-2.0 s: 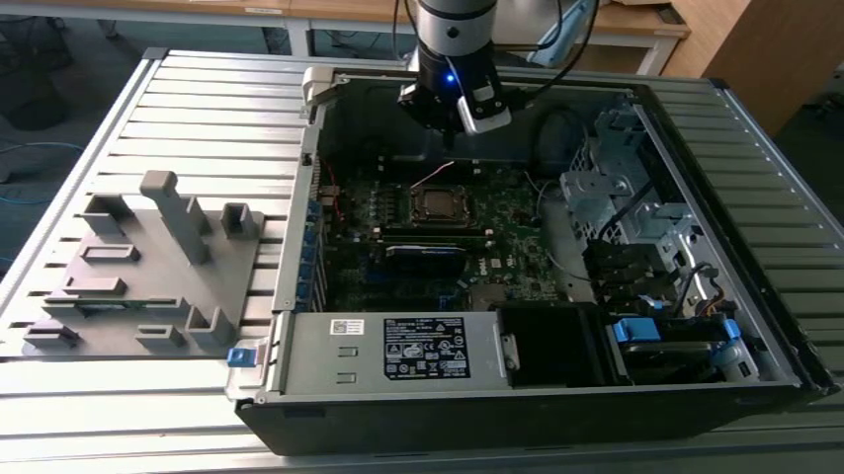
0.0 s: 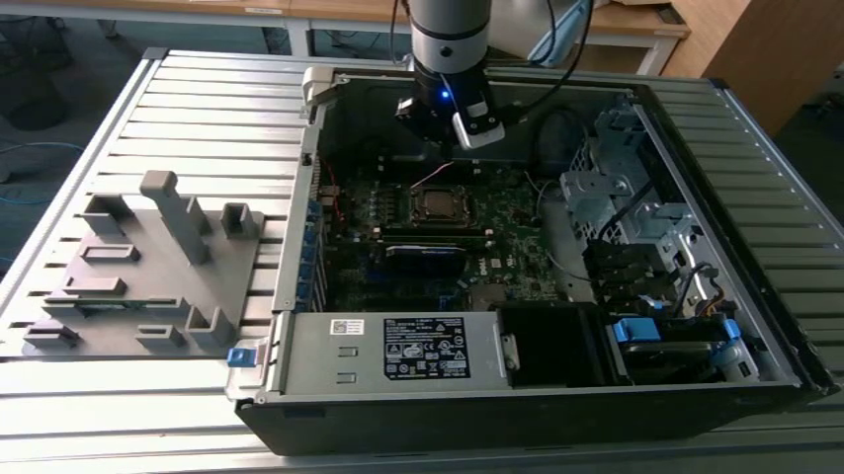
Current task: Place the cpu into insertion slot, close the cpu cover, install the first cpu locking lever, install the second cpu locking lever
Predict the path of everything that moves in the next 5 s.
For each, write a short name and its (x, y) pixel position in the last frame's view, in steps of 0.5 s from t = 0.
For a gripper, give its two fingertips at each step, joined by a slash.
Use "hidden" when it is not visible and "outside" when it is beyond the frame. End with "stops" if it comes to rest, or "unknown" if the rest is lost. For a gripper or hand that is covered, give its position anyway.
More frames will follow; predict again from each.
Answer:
gripper: (448, 155)/(447, 155) (447, 158)/(447, 158) (446, 163)/(446, 163) (446, 166)/(445, 166) (445, 167)/(445, 167) (445, 169)/(445, 169) (446, 172)/(446, 172) stops

